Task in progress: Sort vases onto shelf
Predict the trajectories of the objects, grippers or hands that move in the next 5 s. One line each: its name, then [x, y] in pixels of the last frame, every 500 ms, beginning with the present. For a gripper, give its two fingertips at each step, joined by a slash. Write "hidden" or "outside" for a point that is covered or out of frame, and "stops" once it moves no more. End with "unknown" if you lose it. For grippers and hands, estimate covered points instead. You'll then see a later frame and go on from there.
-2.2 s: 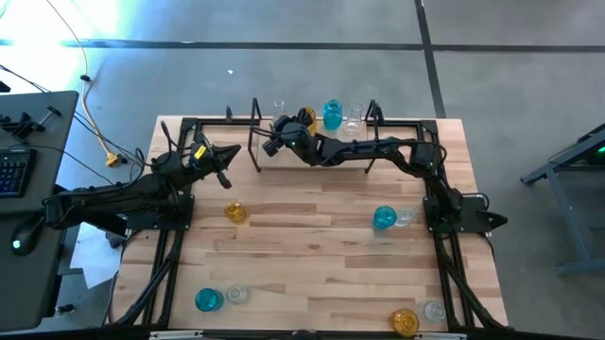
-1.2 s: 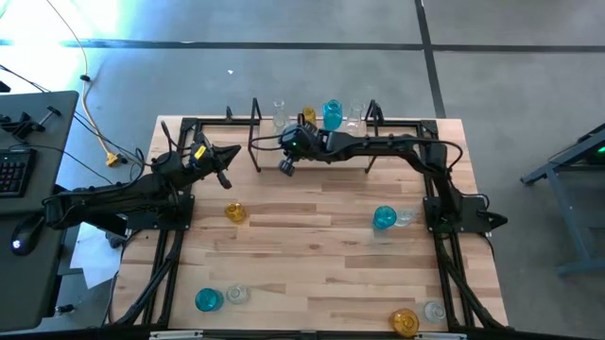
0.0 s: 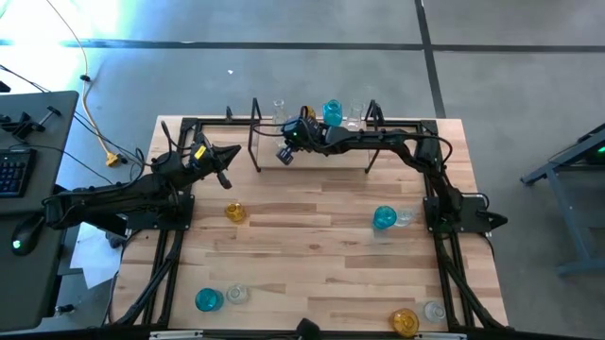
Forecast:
large amber glass vase: [405, 322] [405, 322] [405, 322] [405, 322] [405, 322] [405, 322] [405, 322] [405, 322] [403, 320] [392, 312] [382, 303]
robot's right gripper: [285, 138]/[285, 138] [281, 141]/[281, 141] [279, 178]/[279, 178] [291, 194]/[291, 194] [298, 200]/[301, 193] [282, 217]/[286, 203] [359, 270]/[364, 263] [399, 315]/[409, 305] [406, 322]/[414, 311] [408, 322]/[415, 310] [398, 311]/[400, 307]

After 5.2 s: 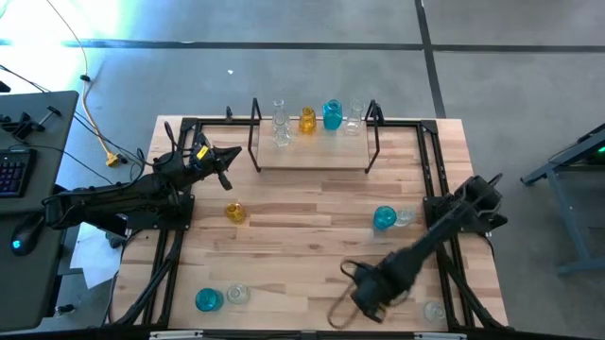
large amber glass vase: [378, 299] [322, 234] [314, 191] [316, 188] hidden hidden hidden [315, 186] stops
robot's right gripper: [381, 297]/[382, 296] [324, 225]/[325, 223] [319, 188]/[320, 186] [319, 185]/[320, 181] [311, 175]/[315, 164] [311, 191]/[317, 181] [314, 204]/[319, 194] [311, 206]/[314, 201] [313, 196]/[321, 189] [307, 187]/[319, 178] [304, 184]/[312, 177]

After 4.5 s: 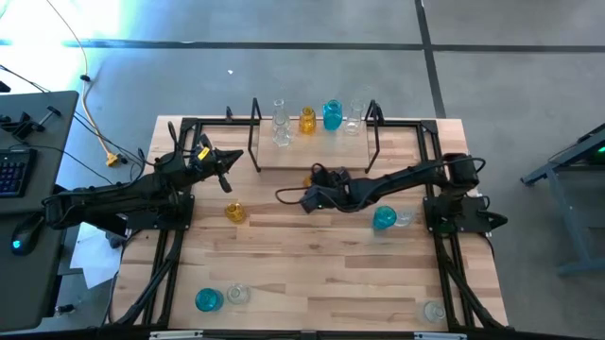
large amber glass vase: [315, 184] [312, 183] [309, 182] [307, 182] [305, 181] [303, 181] [300, 179] [299, 163] [301, 148] [303, 140] [306, 132]
robot's right gripper: [307, 187]/[319, 178] [304, 184]/[312, 177] [303, 183]/[309, 178] [301, 185]/[312, 177] [296, 180]/[308, 171] [295, 181]/[303, 174] [293, 180]/[300, 173] [288, 164]/[296, 157] [295, 141]/[303, 135] [301, 133]/[309, 127] [300, 134]/[308, 129]

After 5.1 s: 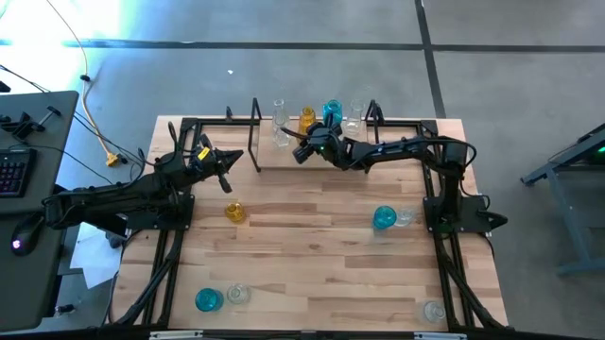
robot's right gripper: [299, 135]/[309, 128] [298, 130]/[309, 122] [306, 141]/[315, 132] [305, 156]/[306, 155] [307, 150]/[308, 150] [309, 146]/[309, 146] [309, 145]/[309, 145] [308, 143]/[308, 143] [309, 162]/[309, 162] [351, 199]/[351, 199] [352, 213]/[358, 206]

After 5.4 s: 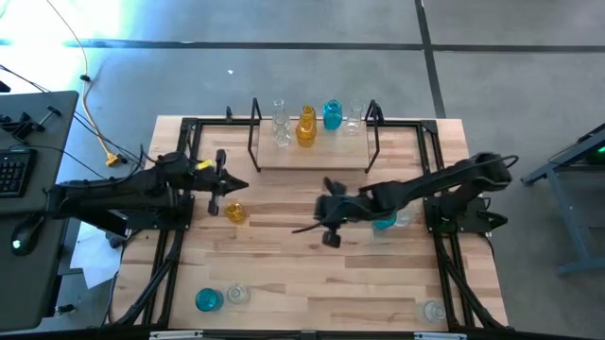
blue glass vase: [209, 300] [209, 300] [209, 300] [209, 300] [209, 300] [209, 300] [209, 300] [209, 300] [209, 300] [238, 257] [265, 219]
robot's left gripper: [249, 185]/[249, 185] [249, 191]/[249, 191] [242, 194]/[242, 194] [237, 211]/[237, 215] [220, 232]/[220, 233] [206, 265]/[206, 273] [201, 293]/[202, 305] [202, 285]/[204, 296] [203, 292]/[203, 293] [219, 257]/[220, 257] [261, 206]/[261, 207]
robot's right gripper: [315, 217]/[315, 215] [274, 222]/[274, 222] [270, 214]/[270, 214] [266, 220]/[266, 220] [276, 222]/[276, 222] [286, 219]/[286, 219] [293, 212]/[293, 212] [293, 212]/[293, 212] [293, 212]/[293, 212] [292, 212]/[292, 212] [307, 205]/[307, 205]

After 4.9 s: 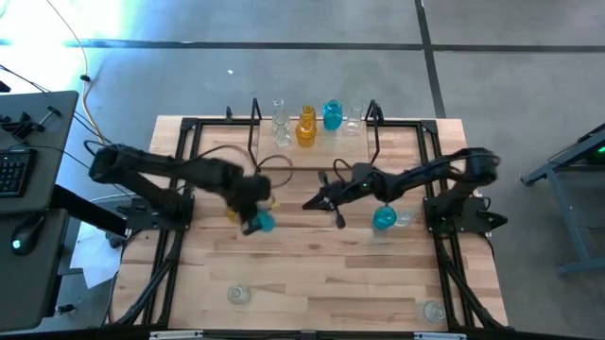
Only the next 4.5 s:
blue glass vase: [262, 222] [279, 209] [297, 195] [299, 195] [299, 195] [299, 195] [299, 195] [302, 188] [306, 179] [325, 141]
robot's left gripper: [254, 214]/[255, 214] [288, 183]/[288, 184] [295, 184]/[295, 185] [299, 179]/[299, 186] [315, 173]/[315, 177] [294, 170]/[294, 171] [267, 159]/[267, 160] [262, 158]/[262, 158] stops
robot's right gripper: [302, 209]/[302, 209] [321, 208]/[321, 208] [324, 220]/[324, 220] [325, 220]/[325, 220] [324, 207]/[324, 207] [306, 205]/[309, 192] [294, 195]/[303, 180] [292, 189]/[297, 183] [300, 172]/[304, 168] [321, 131]/[325, 129]

